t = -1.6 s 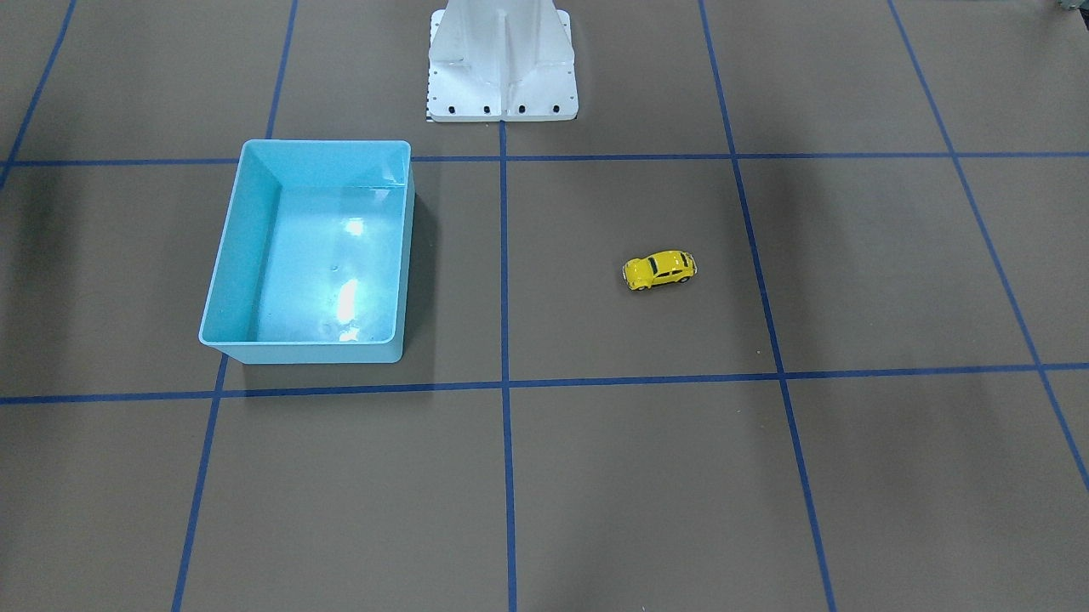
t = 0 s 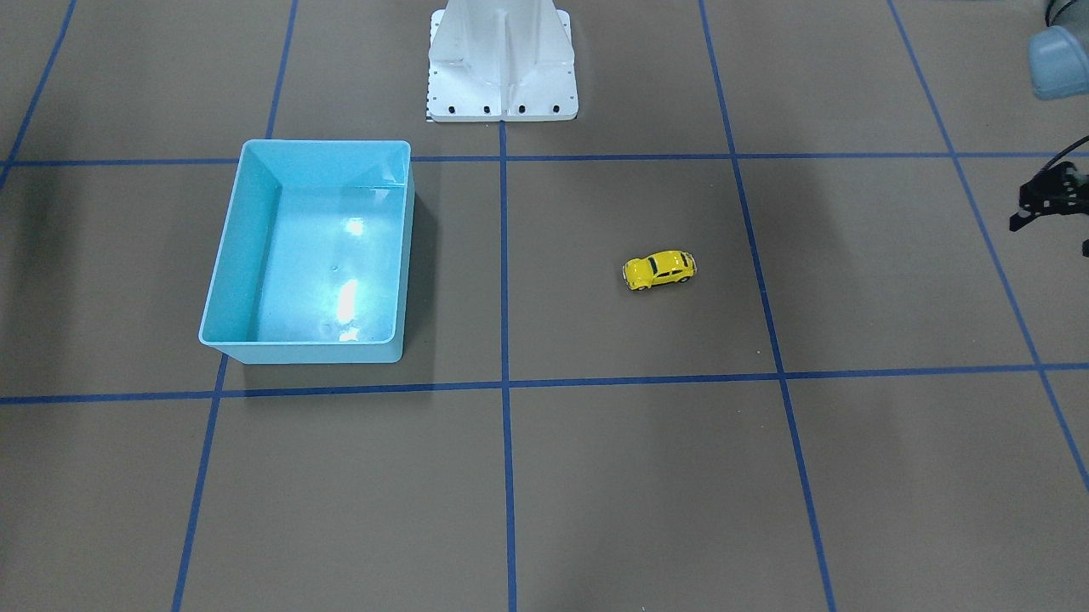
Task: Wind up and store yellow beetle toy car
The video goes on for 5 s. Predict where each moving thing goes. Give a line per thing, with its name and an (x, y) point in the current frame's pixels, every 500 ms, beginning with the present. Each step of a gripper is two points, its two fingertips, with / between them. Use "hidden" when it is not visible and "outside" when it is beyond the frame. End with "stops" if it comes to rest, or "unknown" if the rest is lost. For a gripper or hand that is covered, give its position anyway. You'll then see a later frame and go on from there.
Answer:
robot's left gripper: (1024, 264)/(959, 234) (850, 285)/(797, 242) (732, 277)/(698, 231) (688, 307)/(671, 256) (676, 316)/(661, 264) (651, 289)/(632, 238) (625, 264)/(609, 215) (622, 263)/(607, 215) (640, 287)/(622, 239) (651, 303)/(631, 255) (659, 306)/(638, 258)

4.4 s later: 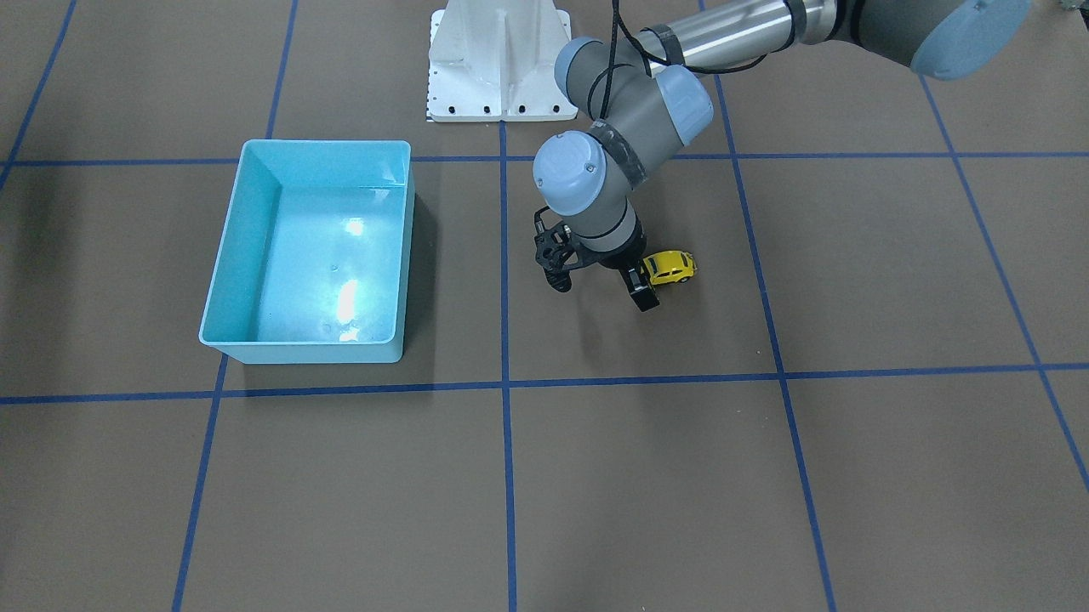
yellow beetle toy car: (659, 270) (659, 270) (659, 270) (662, 267) (665, 263) (671, 263) (693, 280) (710, 289) (722, 289) (732, 289) (736, 287)
robot's left gripper: (650, 302)/(630, 254) (658, 306)/(638, 258) (656, 306)/(636, 259) (650, 303)/(631, 258) (645, 293)/(635, 267) (654, 286)/(642, 258) (677, 303)/(671, 273) (692, 307)/(687, 278) (707, 307)/(702, 279) (715, 306)/(710, 278) (717, 306)/(712, 278)

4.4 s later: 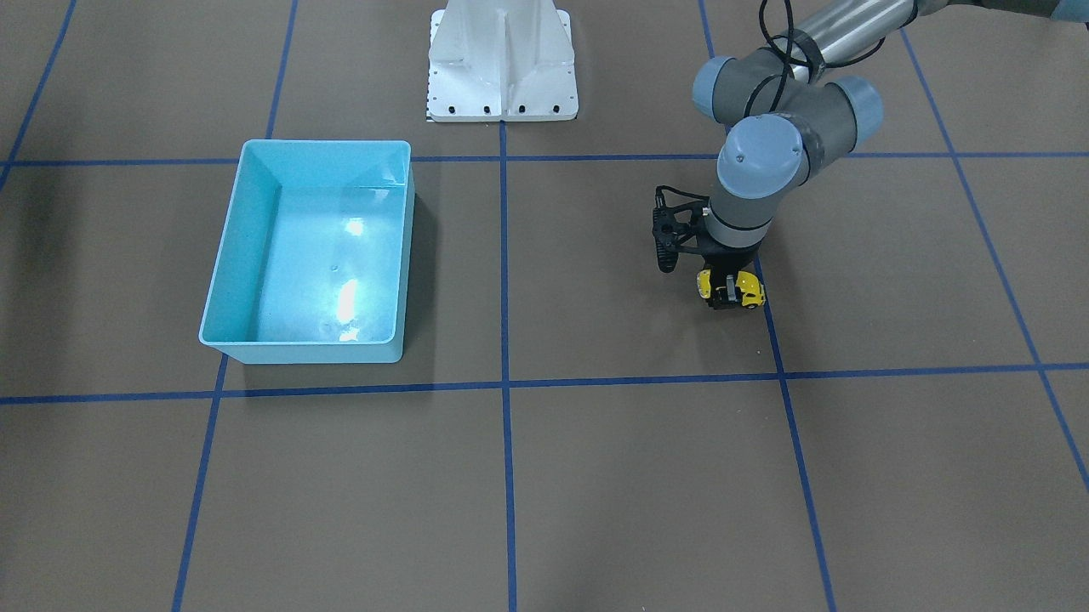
yellow beetle toy car: (732, 289) (736, 287) (740, 285) (746, 283) (757, 282) (767, 281) (773, 279) (779, 276) (785, 274) stops
robot's left gripper: (714, 306)/(709, 278) (716, 306)/(712, 278) (720, 303)/(716, 276) (727, 301)/(723, 274) (739, 301)/(734, 273) (749, 301)/(745, 273) (751, 298)/(747, 270) (758, 296)/(753, 268) (763, 293)/(759, 266) stops

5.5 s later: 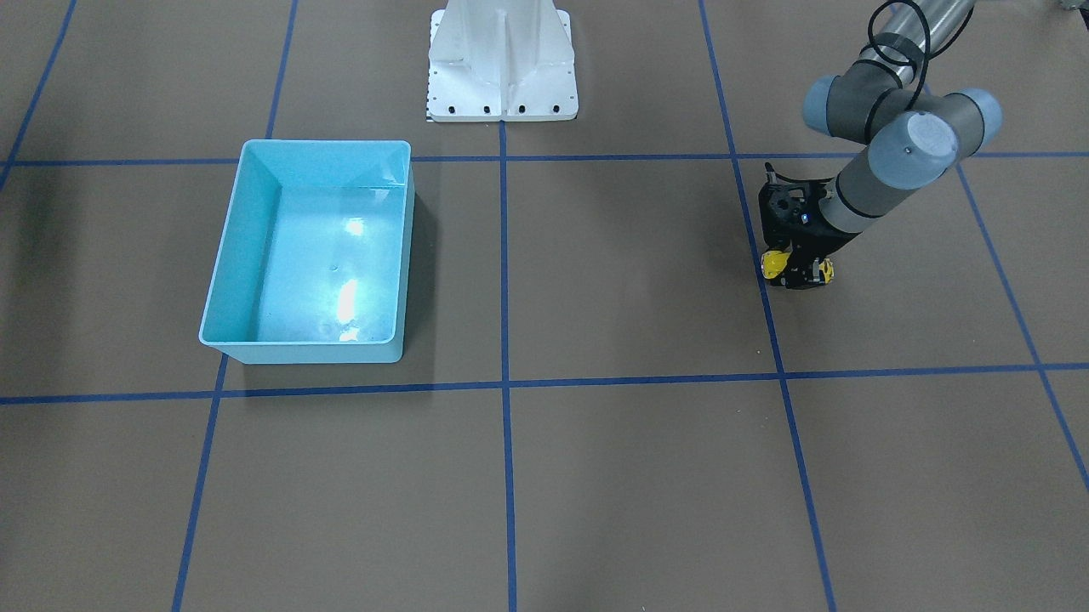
yellow beetle toy car: (798, 267) (772, 264) (747, 261) (717, 258) (669, 254) (622, 250) (575, 247) stops
robot's left gripper: (775, 286)/(770, 259) (780, 284)/(776, 257) (790, 294)/(781, 246) (791, 295)/(783, 246) (793, 296)/(784, 247) (801, 299)/(791, 250) (872, 307)/(848, 256) (968, 317)/(926, 266) (1060, 310)/(1001, 264) outside/(1081, 247) outside
robot's right gripper: outside outside outside outside outside outside outside outside (222, 209)/(129, 240) (398, 120)/(346, 172) (480, 138)/(460, 189)

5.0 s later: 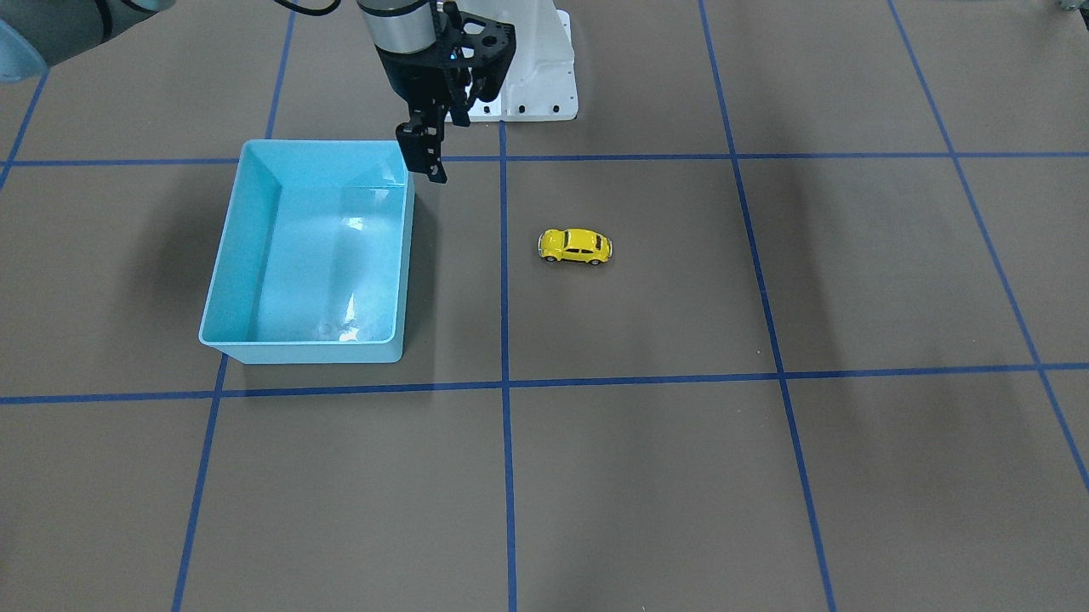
yellow beetle toy car: (575, 247) (575, 247) (575, 247) (575, 247) (575, 247) (575, 247) (583, 239) (592, 231) (558, 217) (456, 218) (317, 240)
robot's right gripper: (476, 137)/(456, 188) (527, 164)/(516, 212) (551, 189)/(542, 235) (572, 218)/(566, 263) (576, 227)/(571, 272) (586, 229)/(582, 274) (585, 231)/(582, 275) (595, 237)/(591, 259) (614, 204)/(610, 228) (428, 211)/(422, 240) (318, 231)/(314, 260)

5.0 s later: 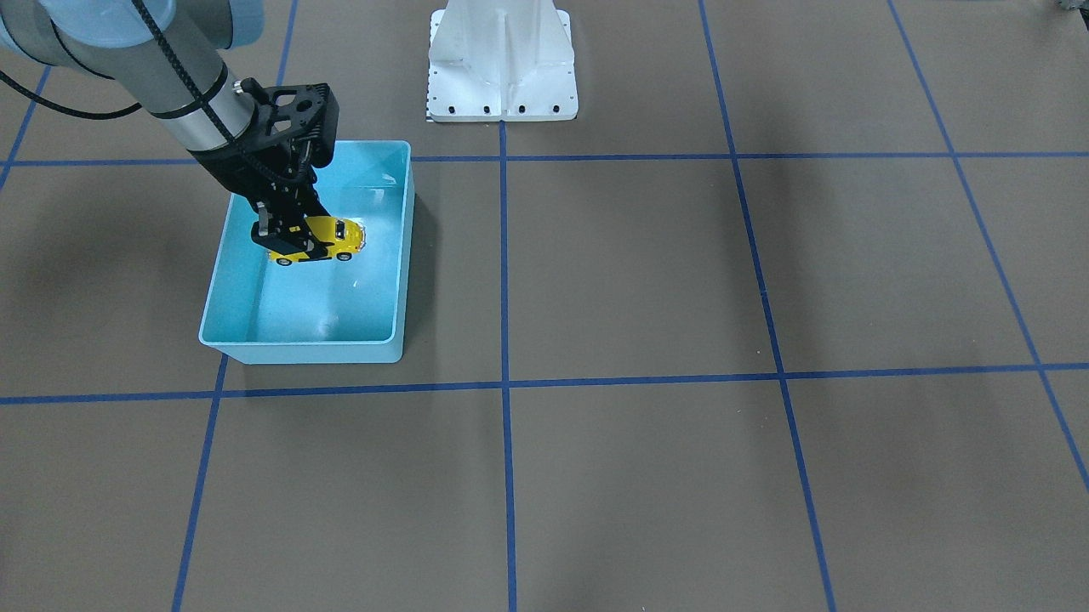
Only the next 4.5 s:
yellow beetle toy car: (316, 240) (327, 246) (334, 251) (336, 256) stops
robot's right gripper: (318, 231)/(314, 260) (331, 238)/(329, 264) (342, 244)/(341, 269) (343, 242)/(339, 271) (343, 212)/(336, 264) (262, 206)/(223, 270) outside outside outside outside

